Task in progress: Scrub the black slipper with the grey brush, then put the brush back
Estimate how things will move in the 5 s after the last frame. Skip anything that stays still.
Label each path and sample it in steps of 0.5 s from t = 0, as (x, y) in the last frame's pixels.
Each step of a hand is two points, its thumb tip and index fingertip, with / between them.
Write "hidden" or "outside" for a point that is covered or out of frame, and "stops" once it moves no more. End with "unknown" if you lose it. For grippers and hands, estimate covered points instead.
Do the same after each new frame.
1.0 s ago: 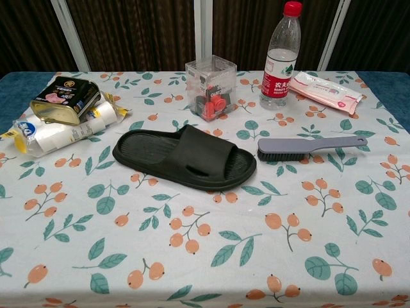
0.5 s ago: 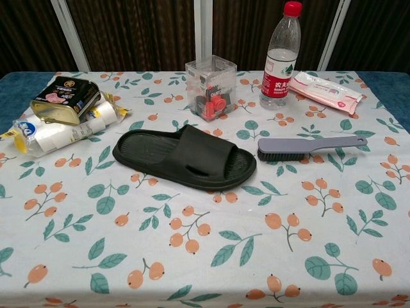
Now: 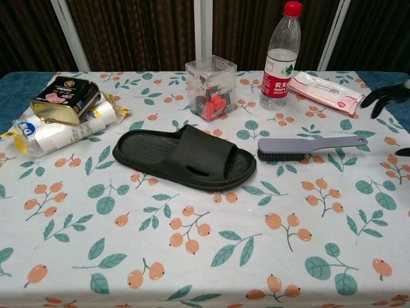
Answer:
grey brush: (306, 147) (306, 147) (306, 147) (308, 149) (308, 144) (312, 114) (311, 65) (296, 64) (286, 76) (258, 109) (244, 136)
left robot hand: outside outside outside outside outside outside outside (91, 143)/(137, 88) (119, 163)/(161, 119) (128, 165)/(162, 130) (127, 164)/(161, 131)
right robot hand: (396, 153)/(362, 107) (344, 161)/(327, 139) (338, 161)/(324, 139) (331, 171)/(320, 152) (320, 165)/(322, 148) (317, 137)/(321, 124) (323, 86)/(330, 78) (305, 80)/(313, 73) (297, 91)/(303, 83) (271, 118)/(275, 111) (258, 145)/(260, 138)

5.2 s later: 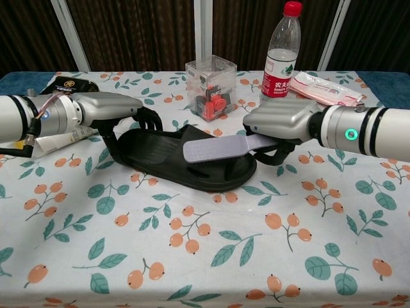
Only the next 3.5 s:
grey brush: (240, 146) (238, 120) (237, 146) (239, 132) (261, 152) (308, 126) (296, 145) (296, 145)
left robot hand: (126, 164)/(160, 131) (126, 166)/(160, 133) (124, 166)/(158, 134) (123, 166)/(158, 134) (121, 159)/(157, 122) (99, 129)/(137, 73) (43, 106)/(76, 40) outside
right robot hand: (254, 155)/(256, 148) (250, 130)/(253, 123) (251, 157)/(252, 150) (250, 142)/(252, 136) (275, 163)/(277, 155) (325, 144)/(321, 129) (335, 167)/(306, 135) outside

